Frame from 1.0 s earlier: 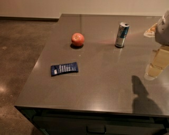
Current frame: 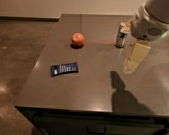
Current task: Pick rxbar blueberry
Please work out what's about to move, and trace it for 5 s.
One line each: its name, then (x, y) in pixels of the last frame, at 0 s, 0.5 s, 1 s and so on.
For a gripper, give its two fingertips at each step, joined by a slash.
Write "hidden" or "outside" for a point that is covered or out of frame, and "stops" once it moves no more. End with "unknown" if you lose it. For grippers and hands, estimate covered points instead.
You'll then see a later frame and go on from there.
blue RXBAR snack bar: (65, 69) (65, 69) (65, 69) (65, 69) (65, 69) (65, 69) (65, 69) (65, 69) (65, 69) (65, 68) (65, 65)
robot gripper with beige fingers: (127, 72)/(122, 31) (106, 72)/(101, 32) (90, 78)/(86, 40) (78, 81)/(77, 45) (72, 79)/(71, 46) (67, 77)/(68, 47) (69, 76)/(69, 48) (70, 76)/(71, 50) (72, 76)/(72, 52) (72, 73)/(72, 57) (72, 68)/(72, 63)

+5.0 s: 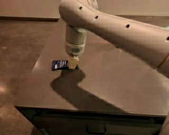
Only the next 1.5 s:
blue RXBAR snack bar: (65, 65) (67, 64) (69, 64) (69, 64)
robot gripper with beige fingers: (72, 68)/(72, 63) (73, 66)/(73, 62) (75, 60)/(75, 58) (76, 55)/(76, 53)

